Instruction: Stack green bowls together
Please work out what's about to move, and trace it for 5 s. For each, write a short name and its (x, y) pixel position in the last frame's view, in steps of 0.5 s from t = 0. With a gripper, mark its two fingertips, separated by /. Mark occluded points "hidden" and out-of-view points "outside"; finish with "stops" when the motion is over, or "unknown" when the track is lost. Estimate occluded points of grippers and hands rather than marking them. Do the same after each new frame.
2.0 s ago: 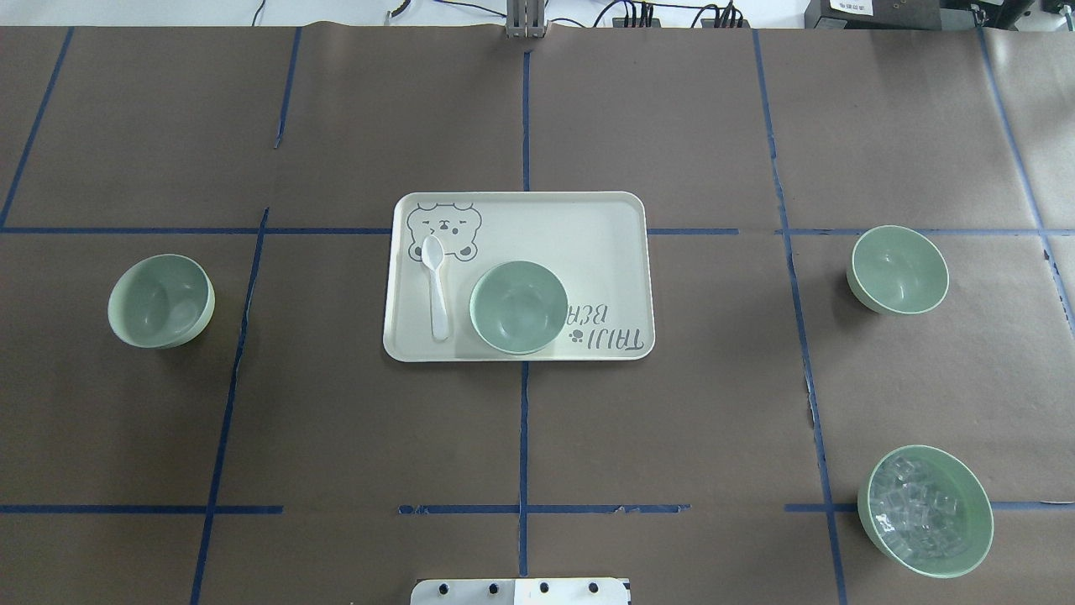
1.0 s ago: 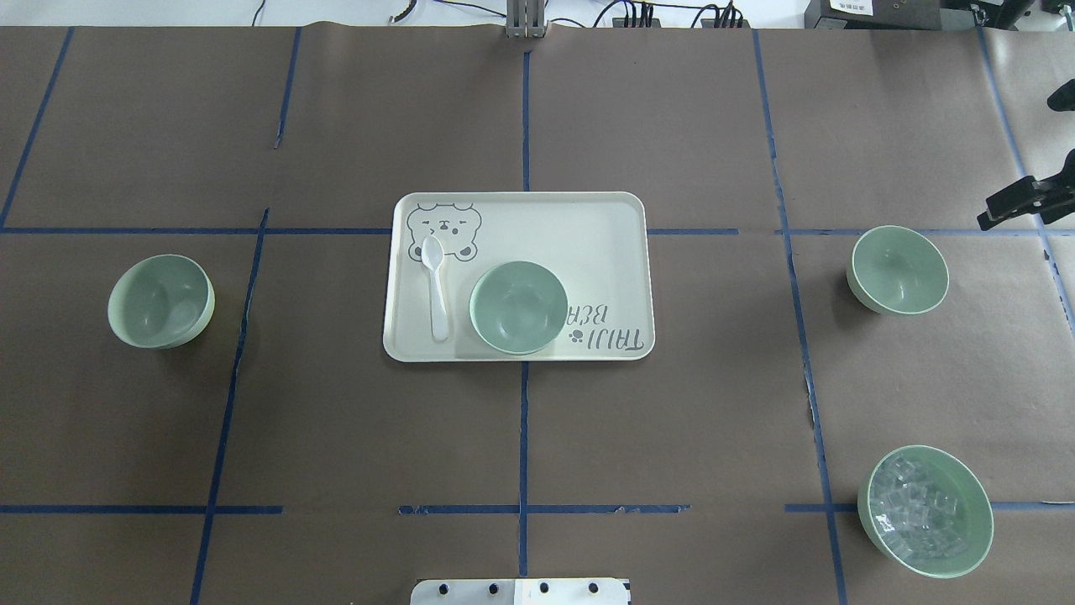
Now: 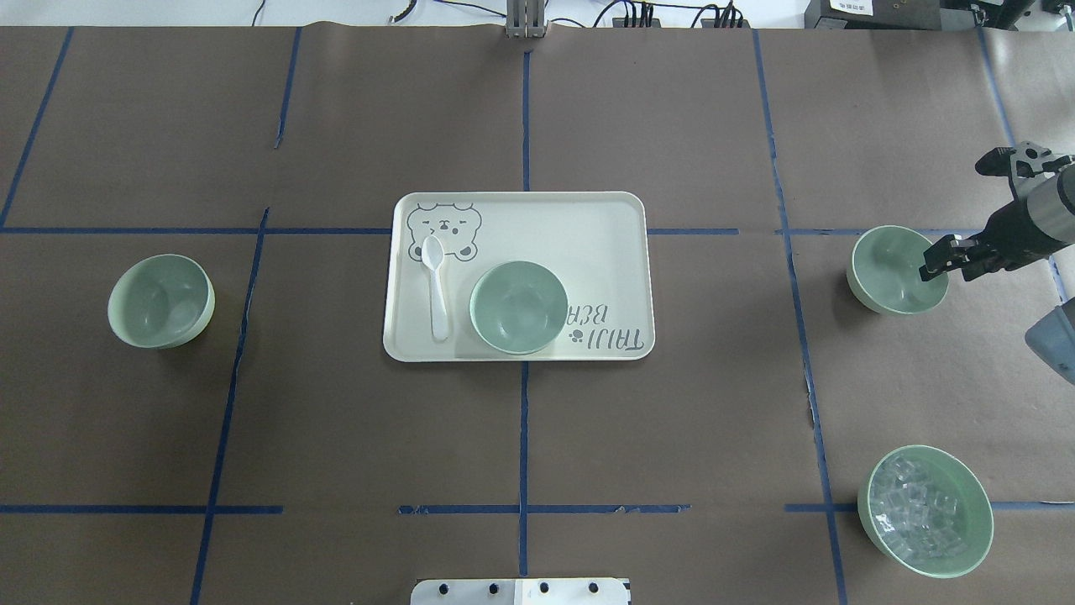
empty green bowl: (897, 271) (882, 269) (768, 234) (603, 243) (531, 275) (519, 289) (517, 292) (519, 303) stops
robot's left gripper: outside outside outside outside outside outside outside outside outside (0, 249)/(59, 253) (75, 288)/(134, 293)
robot's right gripper: (920, 275)/(964, 274) (920, 273)/(922, 273) (825, 244)/(827, 245) (642, 262)/(644, 264) (567, 299)/(570, 300) (563, 311)/(565, 312) (563, 314)/(565, 315) (562, 311)/(566, 313) (555, 262)/(605, 291) (683, 215)/(742, 247) (713, 220)/(773, 247)

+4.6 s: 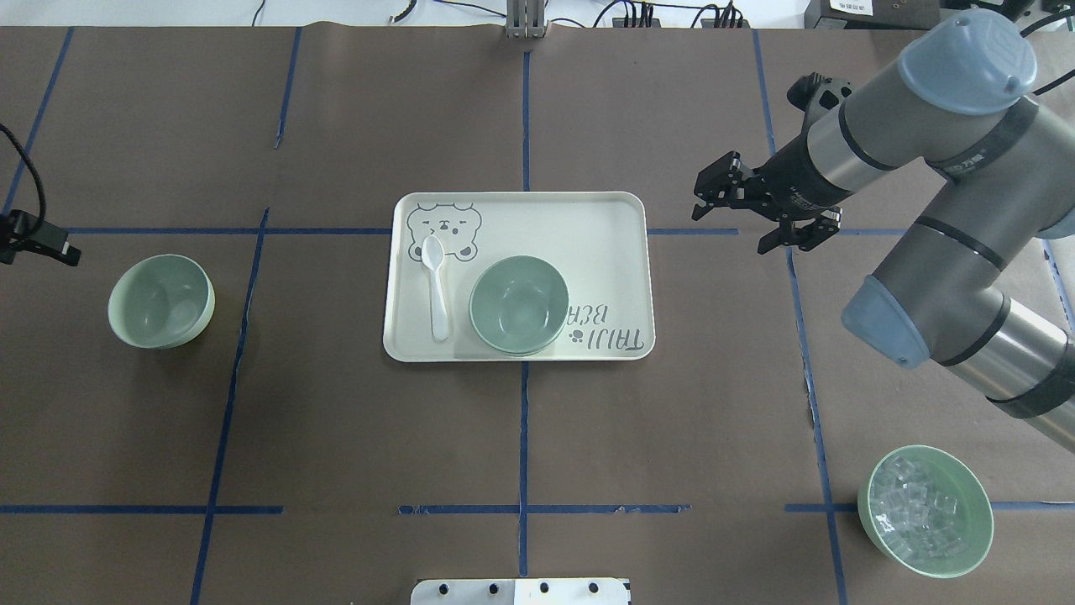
empty green bowl: (161, 301) (161, 301) (161, 301) (237, 261) (408, 239) (513, 277) (514, 285) (515, 293) stops
robot's left gripper: (16, 256)/(75, 260) (82, 293)/(139, 297) (122, 303)/(139, 305) (187, 260)/(190, 260) (382, 259)/(385, 258) (467, 295)/(470, 294) (469, 299)/(473, 298) (445, 302)/(499, 288) (324, 244)/(389, 241) (87, 177)/(148, 195) outside
robot's right gripper: (694, 216)/(753, 247) (714, 220)/(773, 247) (714, 220)/(774, 248) (726, 215)/(786, 243) (809, 206)/(868, 229) (827, 211)/(887, 232) (828, 211)/(888, 232) (830, 210)/(889, 231) (896, 184)/(955, 201) (1002, 172)/(1062, 173) (1020, 170)/outside

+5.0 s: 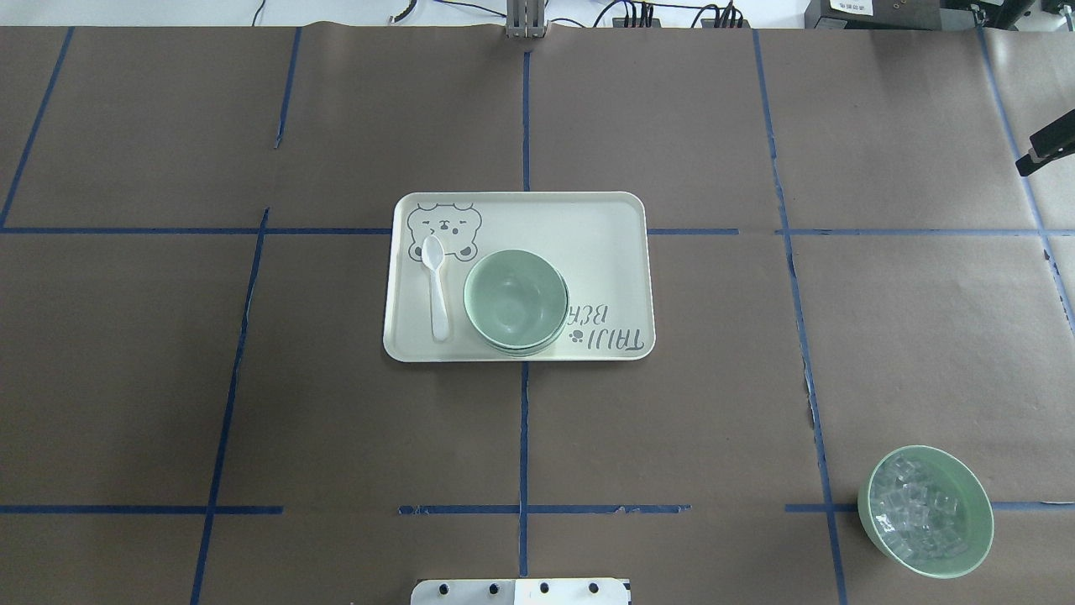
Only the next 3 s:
robot's right gripper: (1020, 170)/outside (1014, 162)/(1073, 161) (1015, 162)/(1073, 162) (1021, 156)/outside (1019, 156)/outside (1036, 153)/outside (1055, 157)/outside

